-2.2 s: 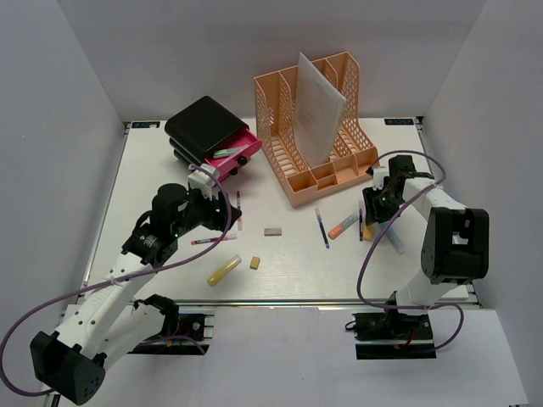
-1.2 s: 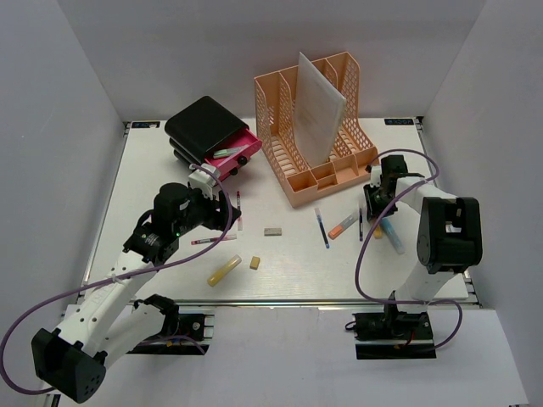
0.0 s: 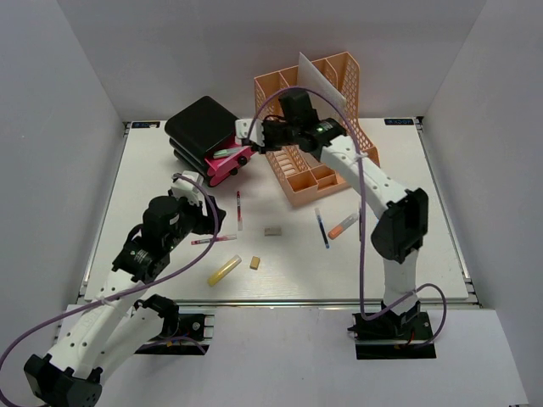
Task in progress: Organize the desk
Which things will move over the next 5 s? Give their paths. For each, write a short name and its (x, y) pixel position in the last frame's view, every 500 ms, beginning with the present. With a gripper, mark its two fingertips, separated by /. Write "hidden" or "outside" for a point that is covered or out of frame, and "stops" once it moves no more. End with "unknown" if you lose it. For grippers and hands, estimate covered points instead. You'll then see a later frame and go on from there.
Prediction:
yellow highlighter: (224, 270) (224, 270) (224, 270) (224, 270) (224, 270) (224, 270) (224, 270) (227, 275) (228, 264) (238, 232) hidden
robot's left gripper: (203, 206)/(225, 211) (199, 204)/(221, 209) (199, 204)/(221, 209) (199, 204)/(224, 210) (230, 213)/(237, 214) (222, 251)/(242, 253) (224, 259)/(243, 263) (230, 261)/(237, 264) (230, 255)/(236, 258) (244, 173)/(251, 176) (232, 123)/(238, 127)
robot's right gripper: (250, 145)/(249, 138) (218, 144)/(217, 137) (221, 139)/(221, 132) (228, 144)/(227, 131) (296, 136)/(296, 136) (308, 232)/(310, 220) (314, 226)/(316, 216) (318, 224)/(320, 214) (320, 222)/(321, 212) (321, 218)/(321, 216) (323, 216)/(323, 214)

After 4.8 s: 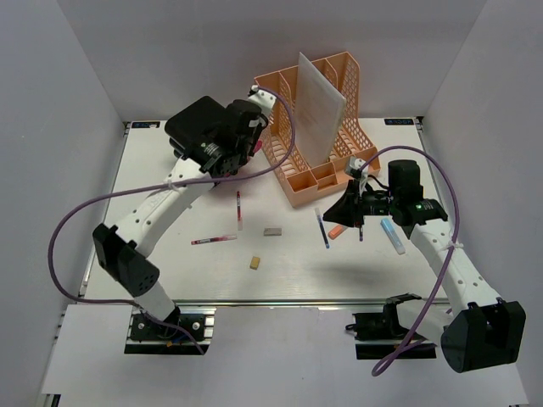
blue highlighter: (392, 236) (392, 236) (392, 236) (392, 236) (392, 236) (392, 236) (392, 236) (389, 220) (384, 191) hidden hidden
robot's left gripper: (239, 132)/(246, 136) (228, 118)/(234, 121) (227, 124)/(239, 129) (231, 131)/(231, 131) (228, 198)/(244, 208) (225, 197)/(243, 208) (224, 198)/(242, 208) (222, 197)/(241, 207) (218, 194)/(237, 205) (188, 188)/(212, 194) (184, 187)/(208, 192)
robot's right gripper: (322, 216)/(323, 215) (323, 216)/(323, 214) (323, 218)/(325, 209) (338, 204)/(342, 199) (364, 208)/(383, 199) (386, 228)/(404, 219) (385, 234)/(399, 227) (389, 233)/(394, 231) (343, 161)/(346, 156) (259, 134)/(259, 126) (220, 140)/(219, 133)

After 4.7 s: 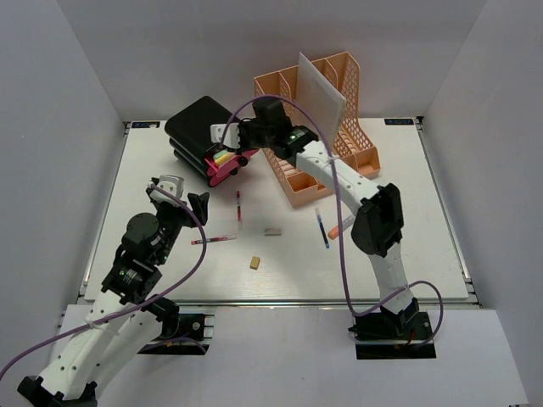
robot's left gripper: (184, 187)/(208, 192) (184, 187)/(208, 192) (184, 187)/(208, 192) (214, 192)/(216, 193) (268, 192)/(277, 200) (319, 218)/(332, 228) (340, 216)/(353, 229) (340, 215)/(351, 226) (342, 221)/(346, 225) (340, 203)/(345, 208) (274, 152)/(281, 156)
robot's right gripper: (231, 138)/(231, 131) (222, 142)/(222, 135) (225, 149)/(222, 132) (242, 122)/(242, 122) (335, 157)/(335, 156) (373, 170)/(380, 167) (388, 171)/(398, 168) (391, 173)/(401, 170) (393, 173)/(402, 170) (397, 172)/(397, 172) (396, 173)/(396, 173)

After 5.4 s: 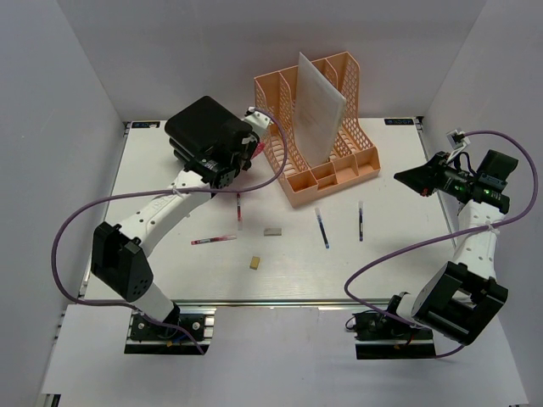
top pink drawer: (235, 153) (235, 153) (235, 153) (235, 153) (234, 153) (232, 151) (230, 149) (226, 145) (221, 140) stops
robot's left gripper: (237, 147)/(243, 150) (227, 142)/(232, 146) (224, 140)/(229, 145) (220, 126)/(236, 141) (237, 137)/(237, 137) (252, 179)/(252, 179) (245, 167)/(245, 167) (236, 167)/(236, 167) (226, 150)/(226, 150) (223, 143)/(224, 143) (212, 152)/(228, 155)
robot's right gripper: (395, 174)/(395, 174) (395, 174)/(395, 174) (394, 175)/(394, 175) (392, 176)/(393, 176) (362, 185)/(362, 185) (351, 187)/(351, 187) (351, 188)/(351, 188) (351, 189)/(351, 189) (351, 189)/(351, 189) (351, 191)/(351, 191) (336, 199)/(340, 191)

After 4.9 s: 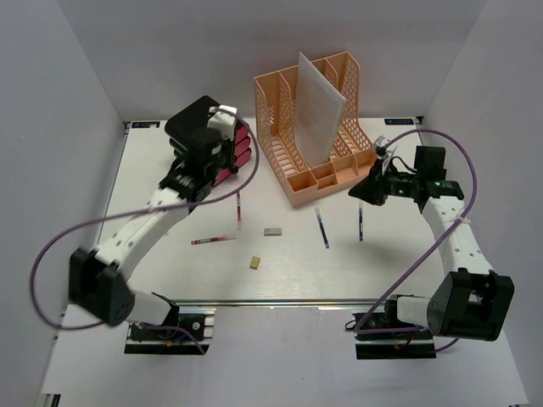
middle pink drawer: (223, 151) (223, 151) (223, 151) (223, 151) (223, 151) (223, 151) (225, 154) (232, 161) stops
robot's left gripper: (221, 144)/(230, 146) (201, 196)/(221, 199) (185, 201)/(209, 204) (182, 201)/(207, 203) (182, 202)/(208, 204) (183, 203)/(208, 205) (183, 203)/(208, 205) (185, 203)/(210, 206) (191, 204)/(212, 207) (221, 212)/(222, 212) (237, 241)/(251, 240)
robot's right gripper: (348, 192)/(349, 191) (294, 199)/(303, 183) (236, 167)/(250, 156) (227, 163)/(240, 153) (228, 164)/(239, 156) (227, 160)/(237, 154) (229, 162)/(234, 158) (240, 175)/(247, 170) (242, 184)/(255, 172) (286, 188)/(286, 188) (307, 227)/(314, 212)

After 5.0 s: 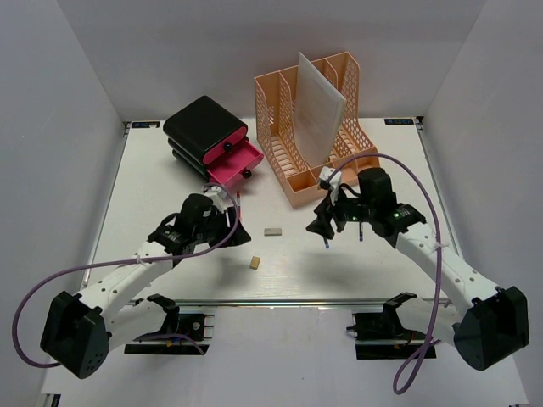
small tan eraser: (255, 263) hidden hidden hidden hidden hidden hidden hidden (226, 177) stops
robot's left gripper: (236, 239)/(250, 238) (243, 268)/(261, 270) (245, 262)/(262, 265) (247, 261)/(259, 263) (249, 253)/(254, 254) (234, 177)/(239, 177) (220, 162)/(230, 164) (231, 166)/(231, 166) (202, 203)/(219, 205) (191, 199)/(209, 200) (189, 199)/(208, 200)
robot's right gripper: (306, 227)/(313, 212) (315, 218)/(316, 216) (320, 214)/(321, 213) (323, 212)/(324, 211) (324, 212)/(325, 210) (325, 212)/(326, 211) (325, 213)/(326, 211) (317, 247)/(319, 224) (287, 242)/(284, 224) (275, 243)/(274, 227) (274, 232)/(274, 228)

